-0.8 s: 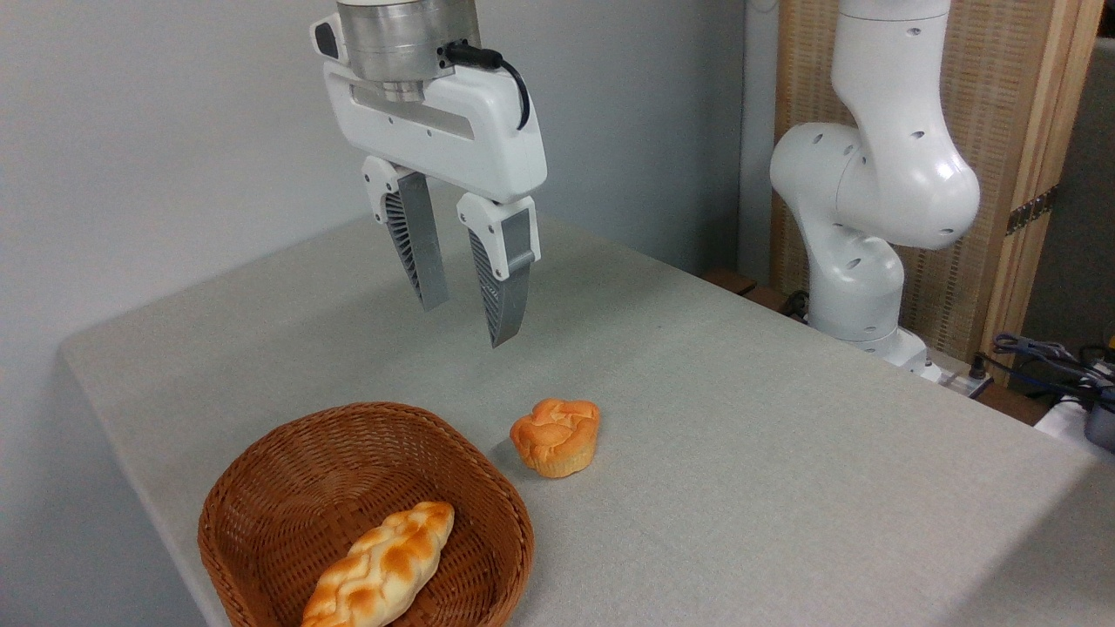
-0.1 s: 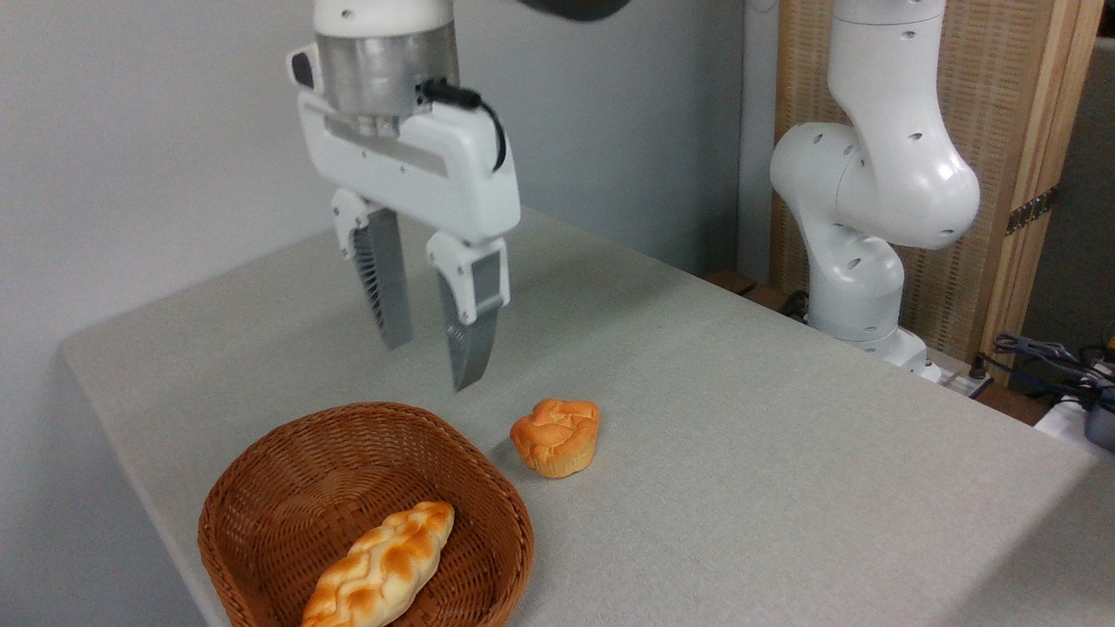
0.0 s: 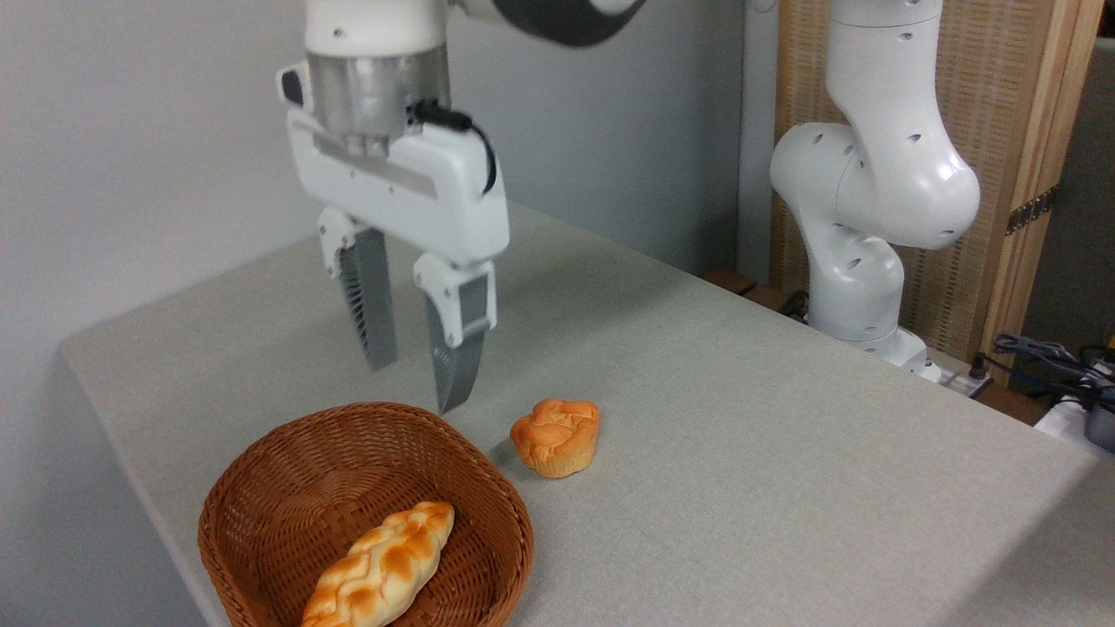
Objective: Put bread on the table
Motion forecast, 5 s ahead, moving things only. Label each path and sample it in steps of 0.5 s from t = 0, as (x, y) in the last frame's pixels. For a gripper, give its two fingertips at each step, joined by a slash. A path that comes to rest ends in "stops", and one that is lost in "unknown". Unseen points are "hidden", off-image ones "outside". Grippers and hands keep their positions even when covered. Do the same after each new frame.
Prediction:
long braided bread: (376, 571) (376, 571) (376, 572) (376, 573) (376, 573) (378, 573) (370, 556) (432, 495) (598, 434) (650, 486) (671, 507)
robot gripper: (378, 369)/(443, 413) (382, 474)/(442, 521) (385, 559)/(440, 609) (387, 564)/(435, 611) (389, 566)/(428, 606) (392, 571)/(416, 598) (382, 543)/(394, 557) (441, 461)/(453, 474) (600, 399)/(614, 414) (631, 424)/(652, 453) (570, 358)/(613, 396)

